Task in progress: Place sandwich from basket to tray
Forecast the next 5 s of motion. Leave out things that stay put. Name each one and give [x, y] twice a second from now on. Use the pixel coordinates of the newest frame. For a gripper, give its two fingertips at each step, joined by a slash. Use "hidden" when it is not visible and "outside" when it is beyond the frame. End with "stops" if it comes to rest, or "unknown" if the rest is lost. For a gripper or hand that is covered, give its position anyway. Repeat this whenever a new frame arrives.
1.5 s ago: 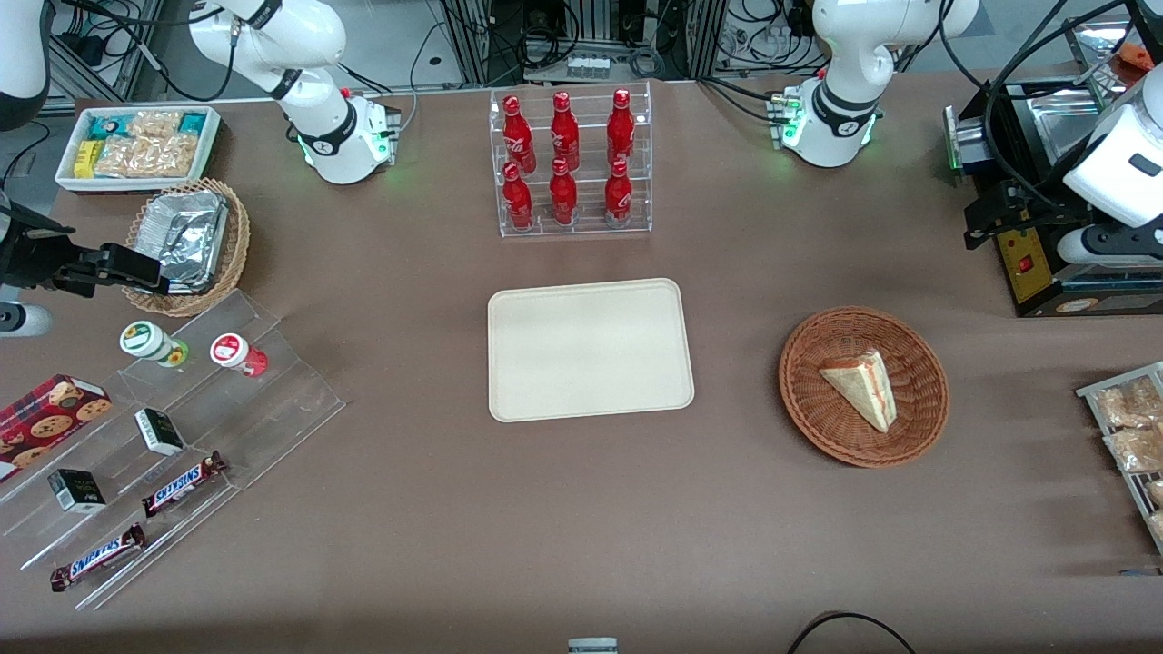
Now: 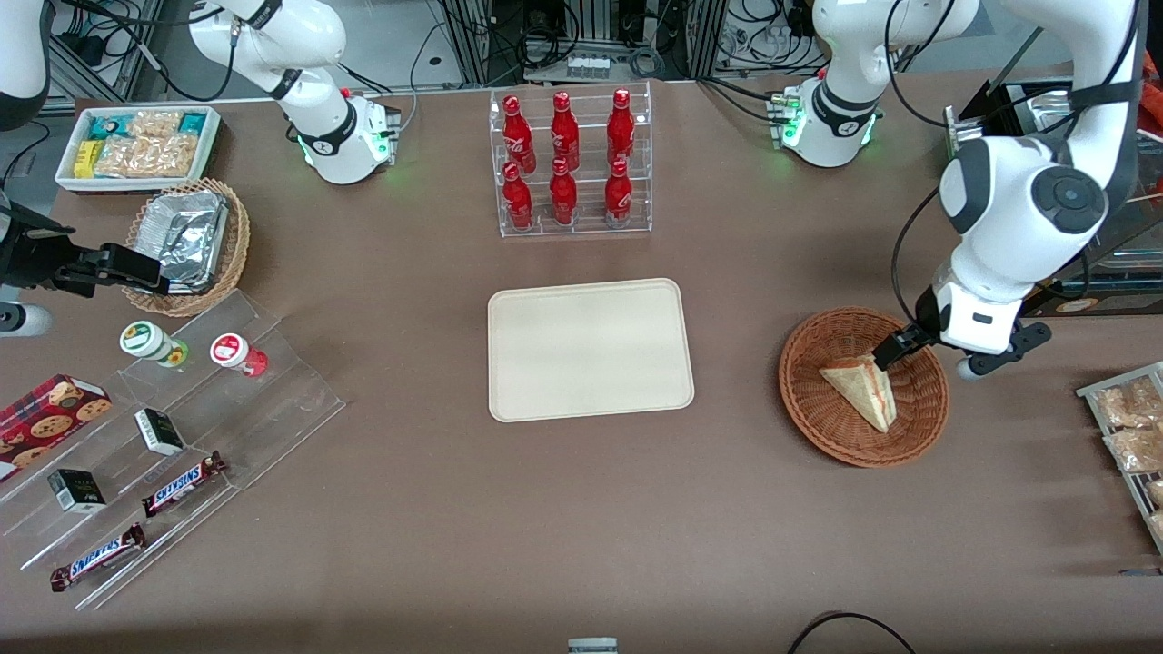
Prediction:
triangular sandwich: [863, 387] [863, 387] [863, 387] [863, 387] [866, 389] [857, 379] [780, 372] [693, 363] [607, 353] [585, 347] [580, 340]
gripper: [881, 365]/[925, 342] [862, 379]/[900, 353] [851, 382]/[887, 356] [852, 379]/[876, 362] [860, 376]/[871, 368] [860, 360]/[873, 353] [769, 348]/[784, 343] [655, 327]/[669, 324] [594, 324]/[608, 322] [577, 323]/[590, 322] [571, 320]/[590, 318]

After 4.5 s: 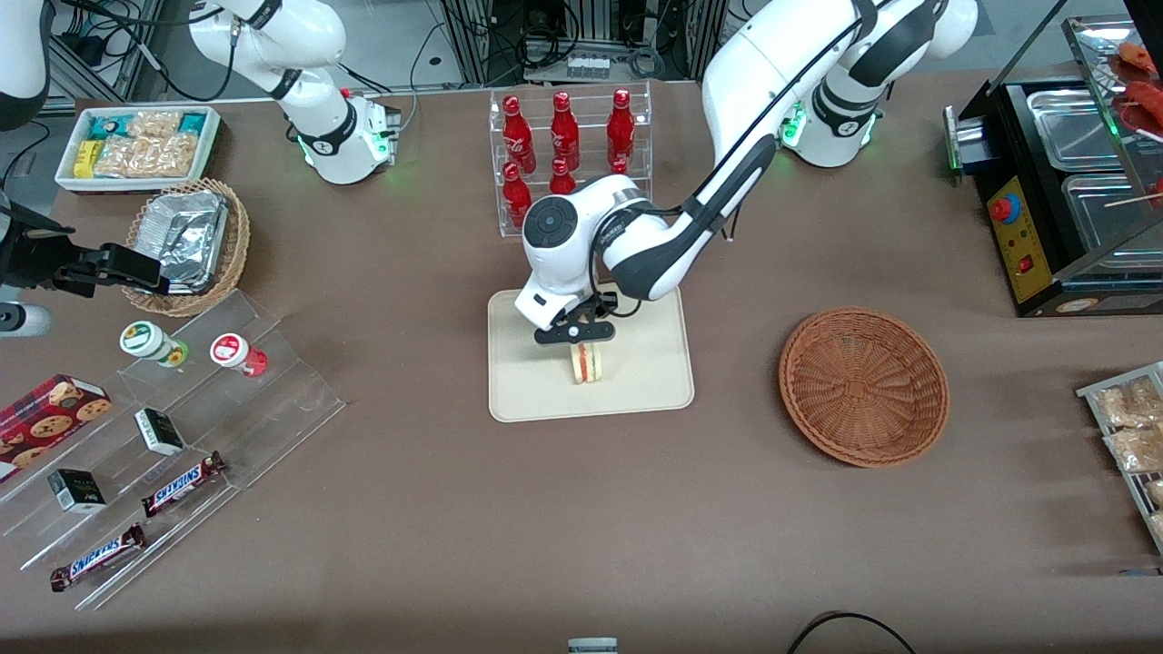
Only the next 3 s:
gripper: [577, 323]/[589, 322] [569, 320]/[591, 318] [556, 329]/[605, 323] [622, 338]/[679, 320] [732, 322]/[797, 303] [833, 287]/[904, 273] [923, 259]/[997, 251]

